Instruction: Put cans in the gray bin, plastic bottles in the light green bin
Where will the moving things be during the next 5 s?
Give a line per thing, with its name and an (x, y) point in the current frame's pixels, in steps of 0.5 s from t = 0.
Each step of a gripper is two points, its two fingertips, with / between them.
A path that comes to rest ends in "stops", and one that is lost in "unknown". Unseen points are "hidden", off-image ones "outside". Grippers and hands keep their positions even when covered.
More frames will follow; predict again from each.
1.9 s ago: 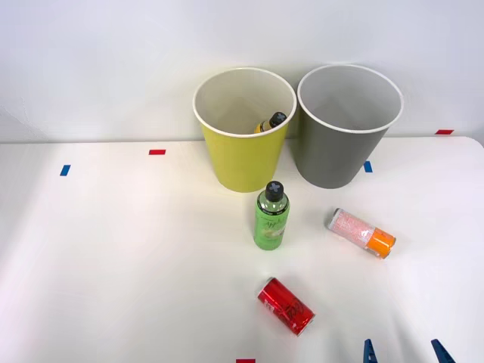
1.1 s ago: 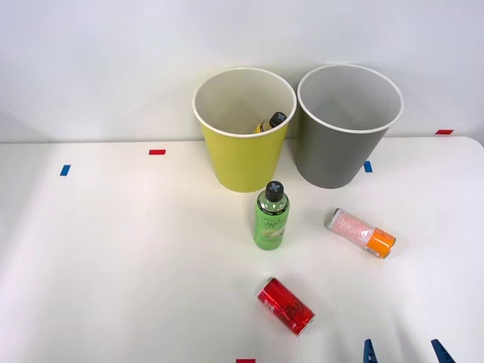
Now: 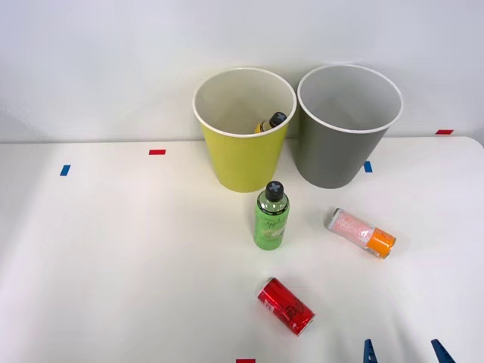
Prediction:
robot's right gripper: (371, 344)/(433, 344) (371, 344)/(433, 344) (369, 345)/(430, 346) (389, 328)/(453, 324) (393, 293)/(454, 286) (377, 255)/(431, 242) (366, 244)/(417, 228) (361, 242)/(409, 221) (354, 240)/(396, 210) (353, 236)/(389, 203) (353, 233)/(383, 199)

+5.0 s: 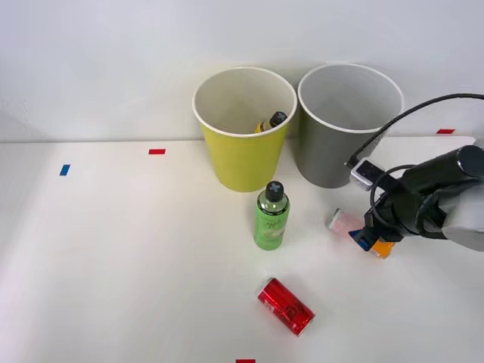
pink and orange can: (361, 233) (361, 233) (361, 233) (361, 233) (364, 232) (371, 231) (378, 230) (393, 227) (404, 212) (416, 166) (429, 108)
robot's right gripper: (353, 233)/(383, 199) (356, 249)/(380, 211) (342, 246)/(367, 211) (337, 244)/(362, 212) (343, 235)/(355, 219) (349, 226)/(349, 226) (363, 224)/(364, 223) (380, 220)/(381, 220) (394, 202)/(394, 201) (397, 159)/(397, 158) (410, 99)/(411, 99)

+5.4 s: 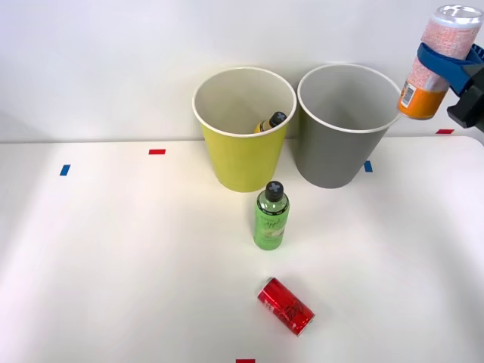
pink and orange can: (439, 62) (411, 50) (385, 46) (361, 47) (354, 49) (328, 131) hidden hidden hidden hidden hidden
robot's right gripper: (434, 46)/(434, 45) (409, 30)/(410, 30) (378, 34)/(379, 34) (360, 33)/(360, 33) (351, 36)/(352, 36) (333, 41)/(367, 33) (327, 41)/(377, 29) (341, 69)/(393, 57) (368, 123)/(419, 112) (400, 189)/(450, 186) (410, 236)/(460, 245)

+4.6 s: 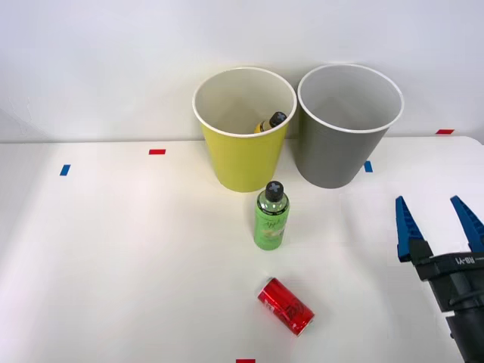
robot's right gripper: (403, 200)/(453, 200) (410, 240)/(460, 249) (409, 260)/(462, 269) (400, 274)/(458, 278) (381, 296)/(438, 291) (375, 326)/(438, 321) (371, 348)/(436, 349) (374, 354)/(439, 356) stops

